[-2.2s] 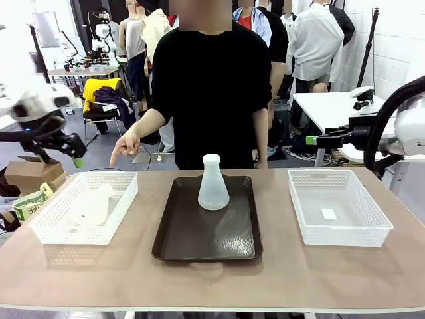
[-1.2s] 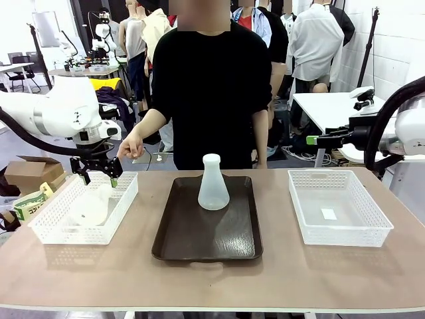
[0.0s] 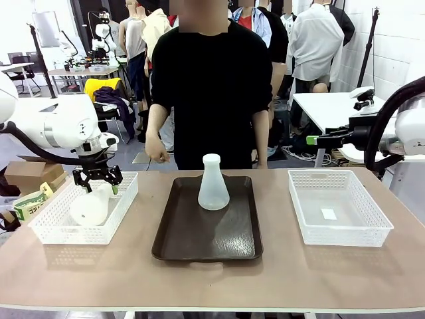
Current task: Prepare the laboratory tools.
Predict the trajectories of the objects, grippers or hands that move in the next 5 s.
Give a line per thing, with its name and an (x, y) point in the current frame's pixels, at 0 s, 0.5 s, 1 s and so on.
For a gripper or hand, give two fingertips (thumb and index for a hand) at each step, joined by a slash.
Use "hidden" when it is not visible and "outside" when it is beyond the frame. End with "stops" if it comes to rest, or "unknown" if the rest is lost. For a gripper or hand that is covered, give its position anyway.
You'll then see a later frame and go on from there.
translucent plastic conical flask: (92, 205) (92, 205) (91, 205) (91, 205) (91, 205) (91, 203) (82, 190) (75, 183) (69, 177) stops
hand on the left: (168, 159)/(161, 162) (171, 175)/(167, 182) (171, 176)/(167, 183) (170, 176)/(167, 183) (169, 176)/(166, 183) (169, 176)/(166, 183) (170, 176)/(167, 183) (172, 175)/(168, 183) (174, 173)/(170, 182) (176, 172)/(172, 180) (178, 173)/(174, 181)
hand on the right: (256, 171)/(260, 180) (256, 173)/(260, 181) (255, 173)/(259, 181) (254, 173)/(258, 182) (254, 173)/(258, 182) (256, 173)/(259, 182) (257, 172)/(260, 180) (250, 161)/(252, 169) (241, 148)/(242, 156) (235, 162)/(236, 177) (235, 165)/(235, 182)
robot's left gripper: (115, 197)/(91, 198) (112, 199)/(99, 200) (112, 200)/(98, 201) (112, 200)/(98, 201) (112, 200)/(98, 201) (112, 198)/(99, 199) (108, 183)/(94, 183) (101, 168)/(87, 167) (99, 162)/(86, 162) stops

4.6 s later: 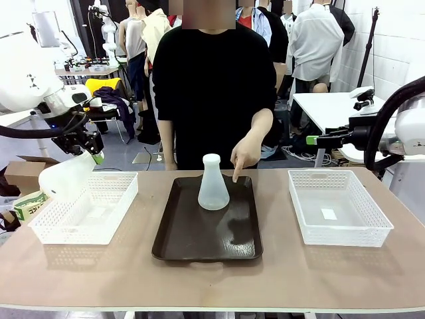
translucent plastic conical flask: (69, 177) (69, 177) (111, 161) (145, 149) (149, 153) (159, 163) (184, 186) (202, 196) (205, 202) (205, 207) (210, 209)
hand on the left: (176, 171)/(172, 180) (179, 173)/(175, 181) (185, 171)/(181, 180) (190, 169)/(186, 178) (190, 170)/(187, 178) (189, 170)/(186, 179) (187, 170)/(184, 179) stops
hand on the right: (234, 165)/(234, 181) (236, 165)/(236, 182) (238, 163)/(237, 180) (239, 162)/(238, 178) (241, 161)/(238, 177) (242, 159)/(240, 175) (242, 158)/(240, 174) (249, 158)/(249, 171) (256, 154)/(261, 163) (267, 164)/(271, 172) (268, 169)/(271, 177)
robot's left gripper: (99, 164)/(86, 164) (100, 164)/(87, 164) (144, 144)/(137, 142) (168, 124)/(169, 118) (165, 125)/(166, 120) (176, 141)/(179, 136) (202, 178)/(206, 168) (213, 177)/(216, 167) (216, 184)/(218, 174) (216, 189)/(218, 180) (214, 194)/(217, 180)

